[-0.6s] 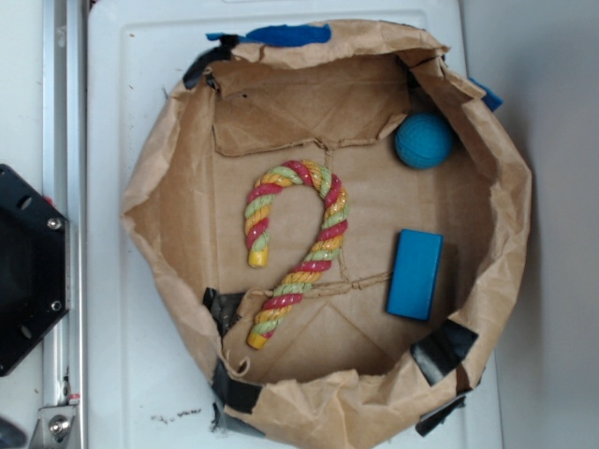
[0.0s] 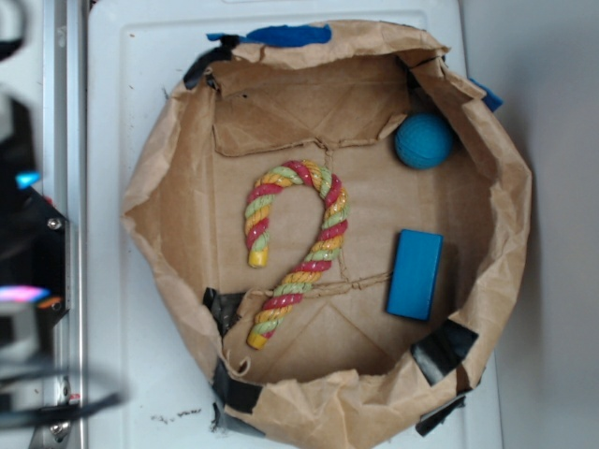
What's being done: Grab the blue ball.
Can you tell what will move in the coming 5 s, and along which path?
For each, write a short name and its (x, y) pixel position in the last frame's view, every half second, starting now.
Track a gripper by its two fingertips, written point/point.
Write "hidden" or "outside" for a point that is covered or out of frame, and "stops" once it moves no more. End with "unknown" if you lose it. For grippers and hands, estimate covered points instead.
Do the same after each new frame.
robot's right gripper: (47, 166)/(53, 317) (189, 118)/(215, 253) (190, 117)/(216, 252) (294, 118)/(319, 221) (316, 147)/(339, 242) (324, 151)/(353, 239) (342, 131)/(373, 214) (355, 117)/(388, 200) (364, 130)/(396, 212) (370, 141)/(399, 225) (369, 141)/(399, 221)

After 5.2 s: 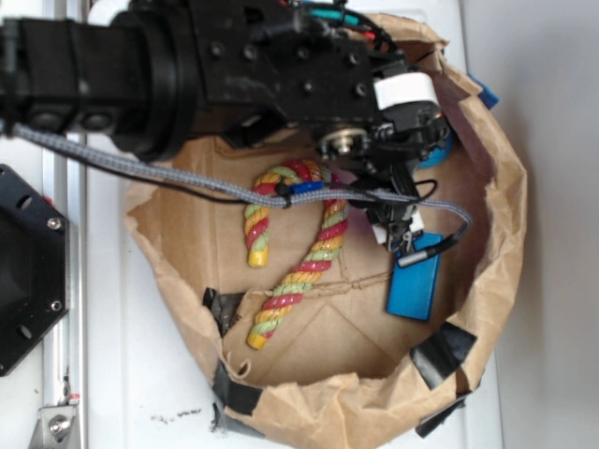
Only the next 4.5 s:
robot's right gripper: (374, 135)/(404, 215) (375, 131)/(405, 211) (370, 129)/(403, 208) (337, 136)/(365, 220) (331, 134)/(364, 215) (361, 149)/(391, 230) (396, 134)/(431, 211) (410, 124)/(447, 199) (417, 106)/(454, 176) (426, 113)/(455, 172)

